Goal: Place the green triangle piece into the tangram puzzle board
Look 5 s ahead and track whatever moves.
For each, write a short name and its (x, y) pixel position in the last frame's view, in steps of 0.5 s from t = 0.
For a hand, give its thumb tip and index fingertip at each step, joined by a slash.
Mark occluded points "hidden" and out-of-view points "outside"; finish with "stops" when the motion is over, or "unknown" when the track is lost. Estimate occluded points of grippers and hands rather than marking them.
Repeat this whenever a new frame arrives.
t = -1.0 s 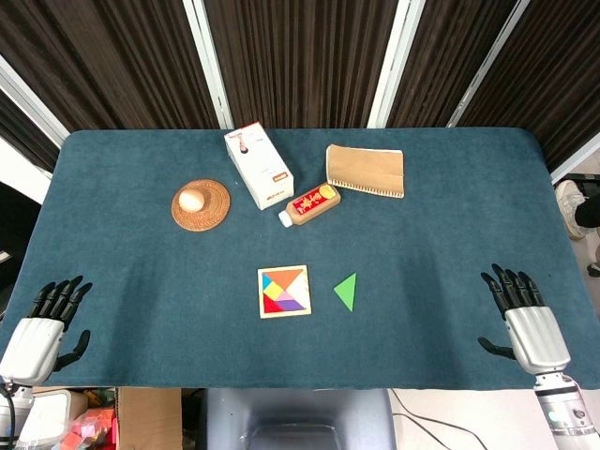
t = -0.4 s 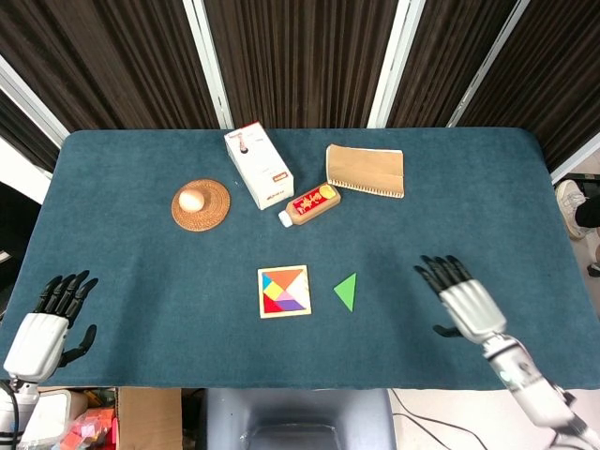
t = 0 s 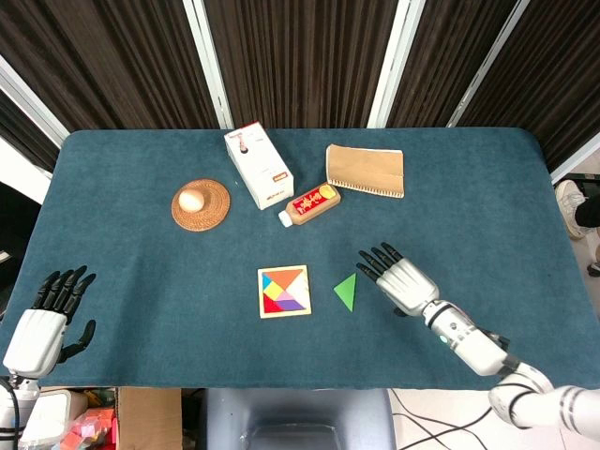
green triangle piece: (348, 292) (348, 292) (348, 292) (348, 292) (345, 289) (328, 286) (303, 287) hidden hidden hidden hidden
right robot hand: (394, 310)/(357, 265) (353, 273)/(345, 253) (338, 274)/(332, 255) (334, 275)/(326, 255) (331, 274)/(323, 253) (315, 268)/(306, 246) (288, 268)/(277, 245) (282, 273)/(272, 250) (281, 275)/(272, 253) stops

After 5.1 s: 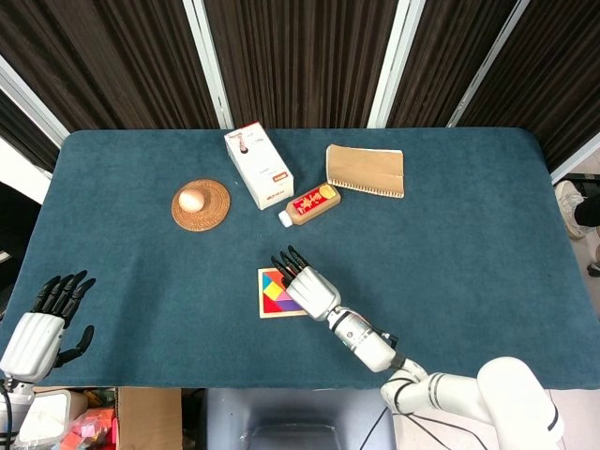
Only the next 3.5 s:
right robot hand: (282, 279)/(272, 257) (281, 282)/(271, 260) (281, 282)/(271, 261) (281, 282)/(272, 260) (282, 280)/(274, 260) (290, 278)/(284, 260) (292, 277)/(287, 259) (393, 307)/(376, 254)

